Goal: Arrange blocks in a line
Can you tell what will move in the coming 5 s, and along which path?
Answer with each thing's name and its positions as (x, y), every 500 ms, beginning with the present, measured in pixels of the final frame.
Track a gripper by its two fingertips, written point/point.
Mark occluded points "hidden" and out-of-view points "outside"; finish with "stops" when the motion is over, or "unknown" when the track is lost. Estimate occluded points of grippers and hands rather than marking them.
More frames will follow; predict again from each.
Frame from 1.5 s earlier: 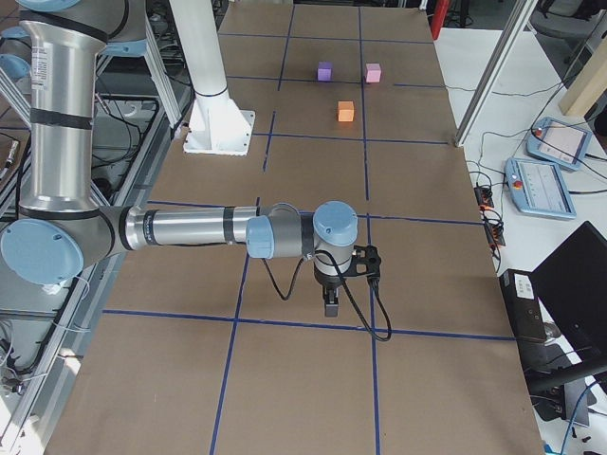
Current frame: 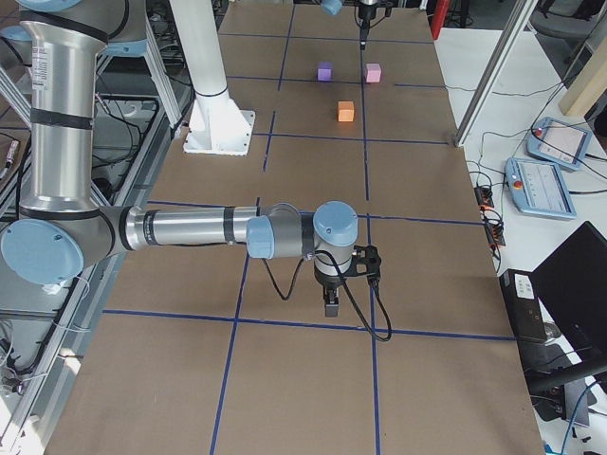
orange block: (345, 111) (345, 111) (345, 111) (346, 111) (346, 112) (347, 108) (349, 90) (351, 73) stops
right gripper: (362, 50)/(362, 44) (358, 79)/(357, 72) (354, 101)/(353, 93) (351, 107)/(351, 99) (348, 112)/(348, 104) (346, 113)/(347, 105) (348, 95)/(348, 88) (349, 77)/(350, 70) (348, 74)/(349, 67) (349, 67)/(350, 59) (353, 43)/(353, 37)

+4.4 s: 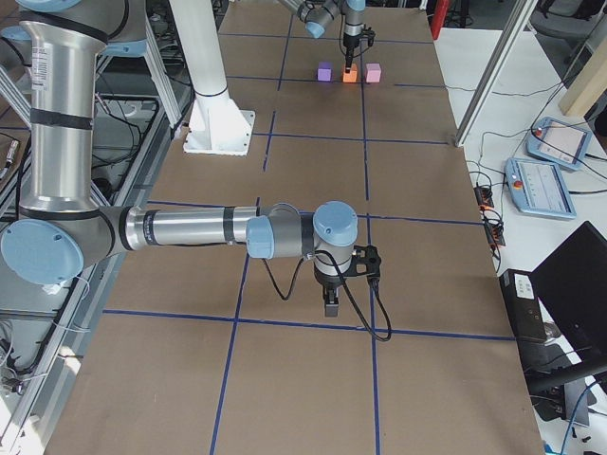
right gripper: (348, 73)/(349, 65) (352, 49)/(352, 43) (355, 25)/(355, 20) outside outside outside outside outside outside outside outside

